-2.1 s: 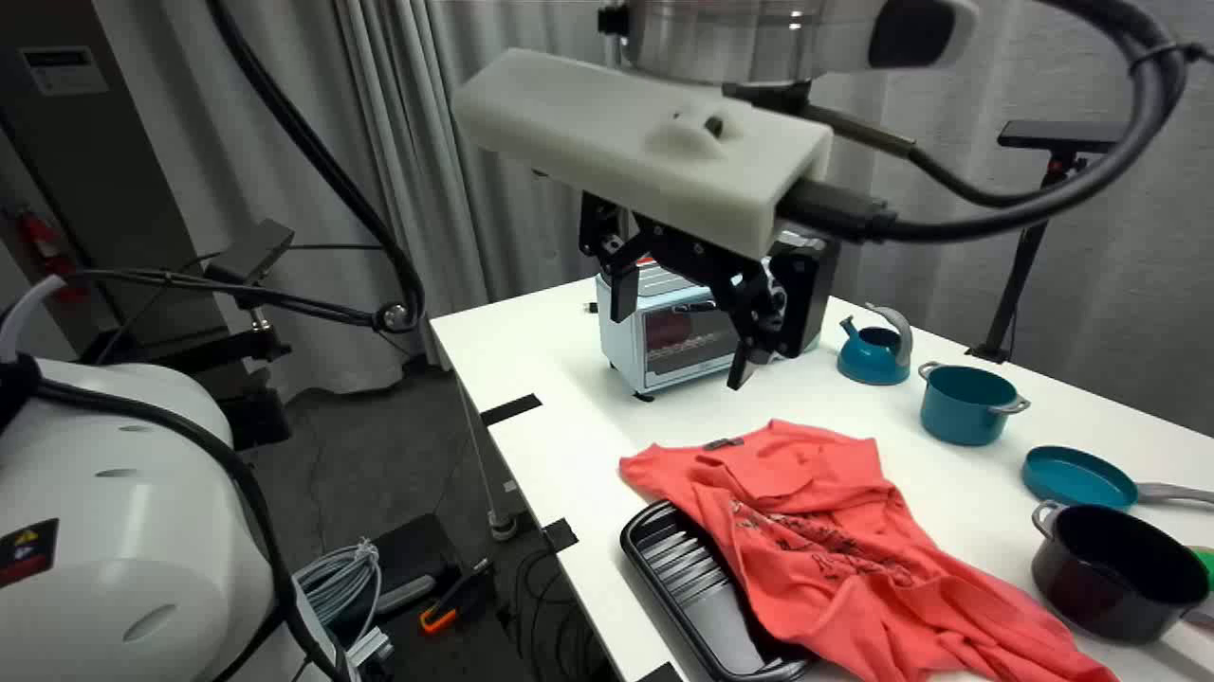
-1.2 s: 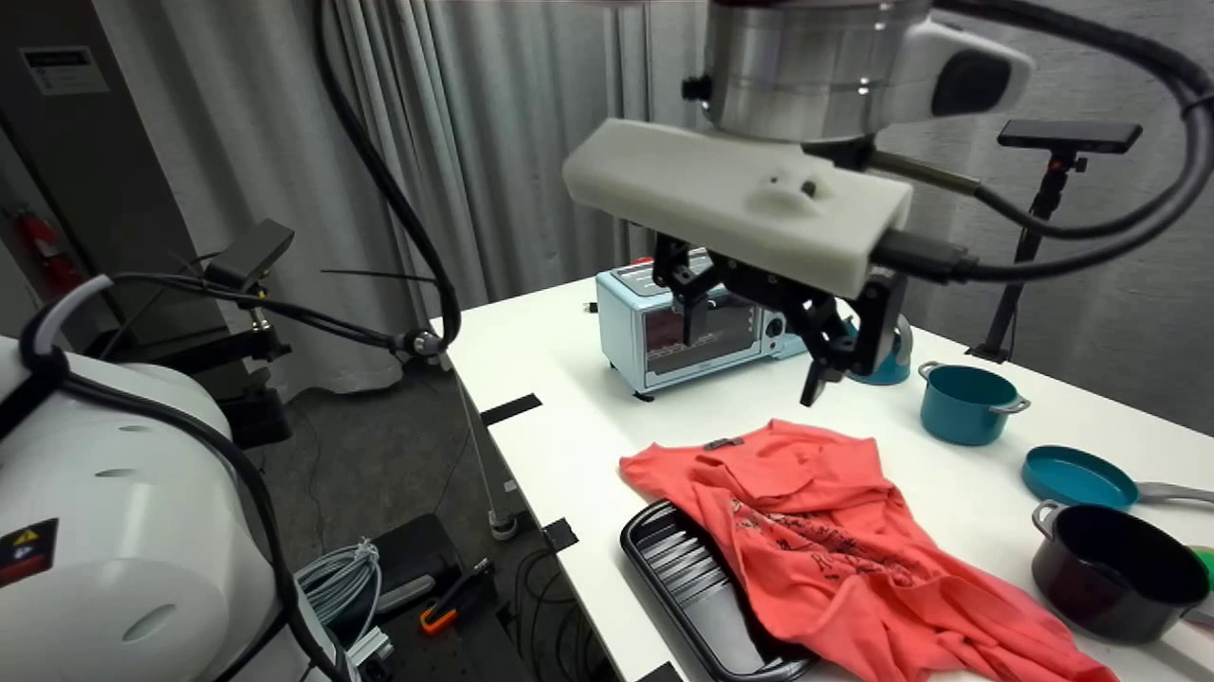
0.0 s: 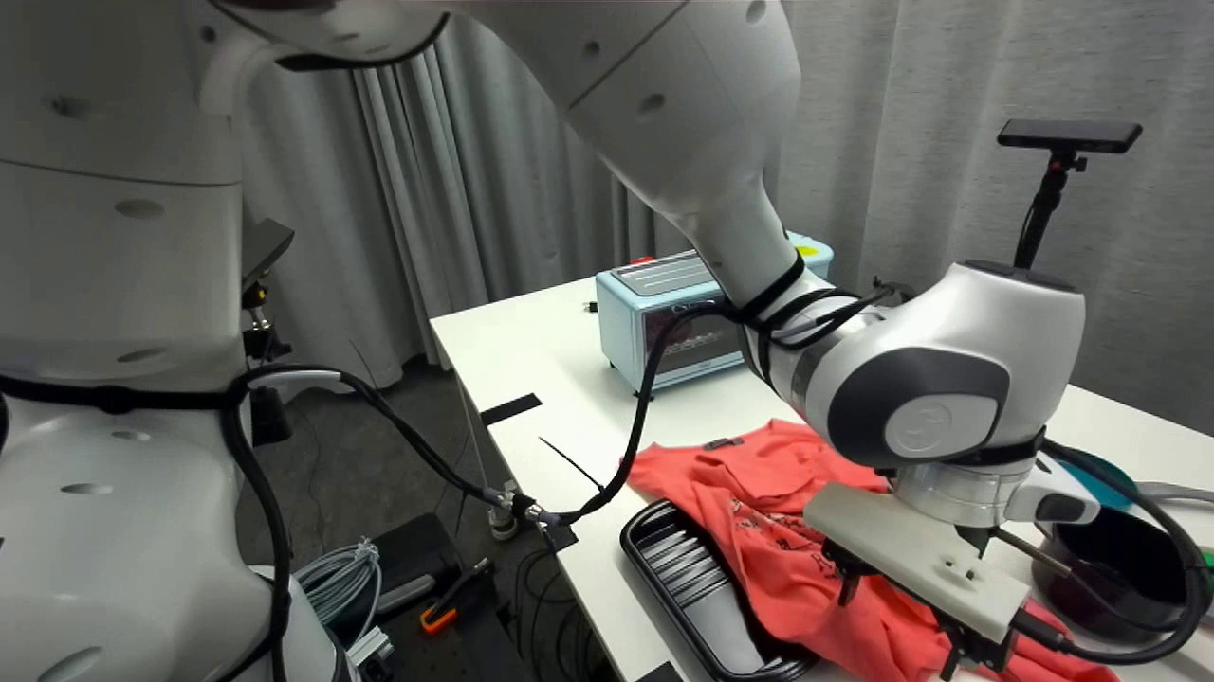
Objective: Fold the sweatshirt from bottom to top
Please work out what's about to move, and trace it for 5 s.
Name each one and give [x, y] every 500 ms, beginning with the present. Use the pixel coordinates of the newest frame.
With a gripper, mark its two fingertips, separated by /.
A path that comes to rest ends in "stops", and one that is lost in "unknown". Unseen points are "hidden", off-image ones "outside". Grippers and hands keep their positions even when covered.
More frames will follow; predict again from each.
coral red sweatshirt: [848, 551] [848, 550] [848, 548] [847, 543] [838, 534] [796, 499] [774, 482] stops
gripper: [943, 671]/[849, 604] [891, 652]/[809, 596] [877, 634]/[832, 603] [862, 598]/[861, 597] [842, 509]/[841, 509] [770, 403]/[769, 403] [706, 397]/[697, 396] [801, 396]/[750, 390] [934, 484]/[847, 462] [927, 532]/[844, 507] [872, 534]/[807, 511]

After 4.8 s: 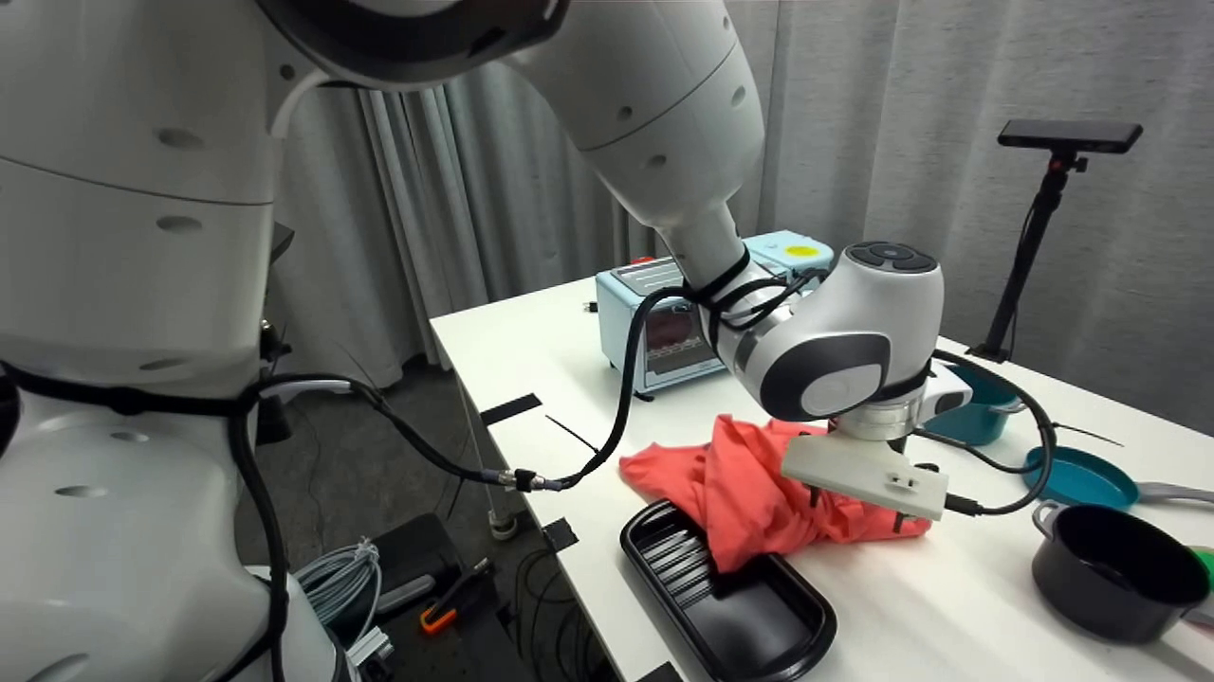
gripper: [892, 526]/[817, 503] [848, 537]/[810, 524] [850, 501]/[846, 500] [845, 452]/[835, 451] [837, 453]/[826, 451] [866, 457]/[839, 455] [903, 467]/[832, 462] [895, 478]/[840, 472] [880, 477]/[871, 476] [858, 481]/[857, 481] [884, 484]/[841, 471]

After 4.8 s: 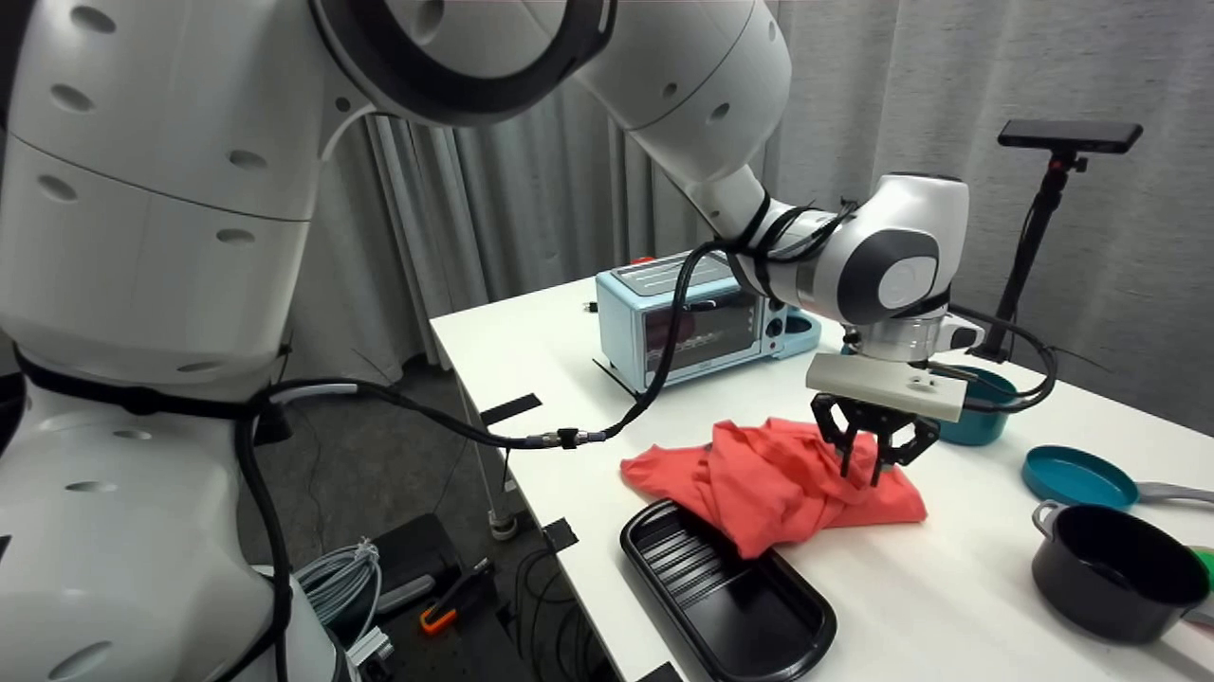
gripper: [872, 484]/[847, 476] [898, 483]/[831, 463] [892, 489]/[818, 464] [891, 492]/[816, 467] [870, 502]/[810, 483] [843, 491]/[826, 487] [819, 469]/[815, 468] [792, 431]/[781, 430] [808, 421]/[760, 414] [825, 393]/[758, 385] [820, 376]/[746, 369]

